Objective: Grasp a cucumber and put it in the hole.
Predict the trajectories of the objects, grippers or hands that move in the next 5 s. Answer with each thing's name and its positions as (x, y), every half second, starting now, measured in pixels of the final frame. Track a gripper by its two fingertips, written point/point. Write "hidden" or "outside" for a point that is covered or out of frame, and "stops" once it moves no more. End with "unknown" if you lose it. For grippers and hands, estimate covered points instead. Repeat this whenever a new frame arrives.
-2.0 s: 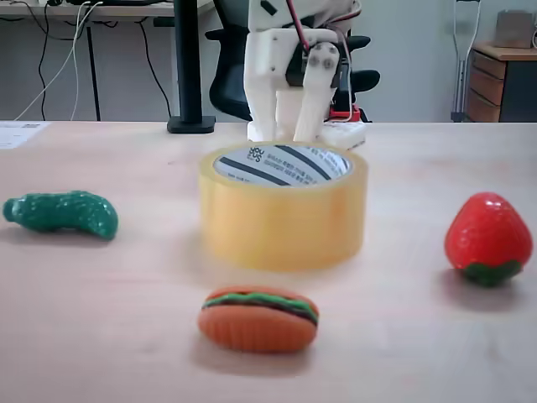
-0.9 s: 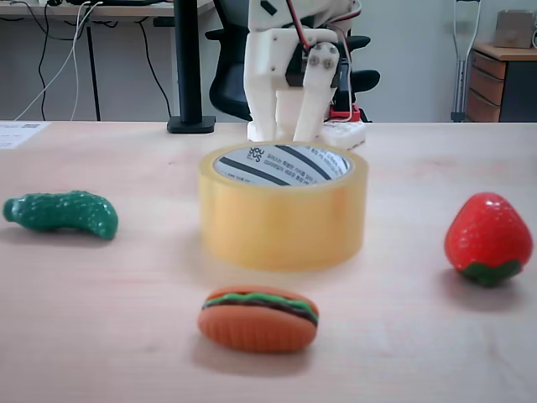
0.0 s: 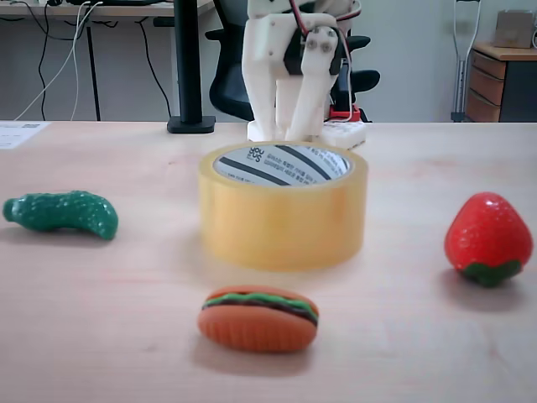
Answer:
white robot gripper: (268, 153)/(287, 152) (250, 91)/(262, 87) (222, 49)/(235, 44) (151, 89)/(173, 91) (98, 137)/(133, 151) (79, 161)/(104, 187) (73, 160)/(72, 195) (81, 173)/(70, 218) (85, 188)/(66, 241) (75, 204)/(58, 256) (68, 205)/(55, 245)

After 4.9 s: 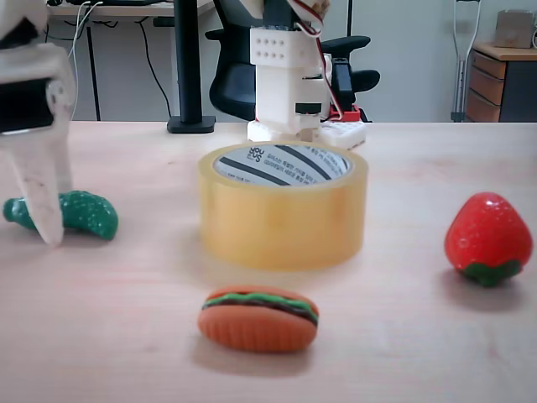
green toy cucumber: (62, 213) (63, 212) (64, 210) (66, 208) (59, 197) (35, 151) (27, 65) (41, 14) hidden hidden hidden
white robot gripper: (68, 204)/(55, 245) (69, 207)/(59, 242) (71, 208)/(65, 238) (73, 206)/(69, 236) (67, 196)/(62, 226) (44, 151)/(38, 177) (39, 69)/(30, 89) (55, 22)/(47, 37) outside outside outside

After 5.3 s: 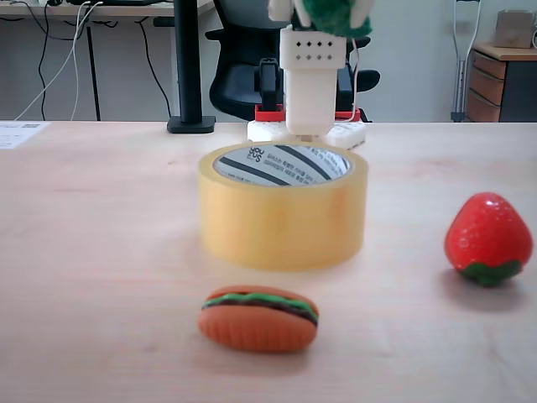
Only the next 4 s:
green toy cucumber: (331, 8) (318, 52) (289, 186) (285, 196) stops
white robot gripper: (307, 26)/(355, 28) (294, 45)/(359, 42) (266, 51)/(421, 27) (243, 32)/(438, 0) outside (263, 39)/(294, 40) (264, 71)/(292, 72) (265, 111)/(288, 111) (265, 150)/(284, 150)

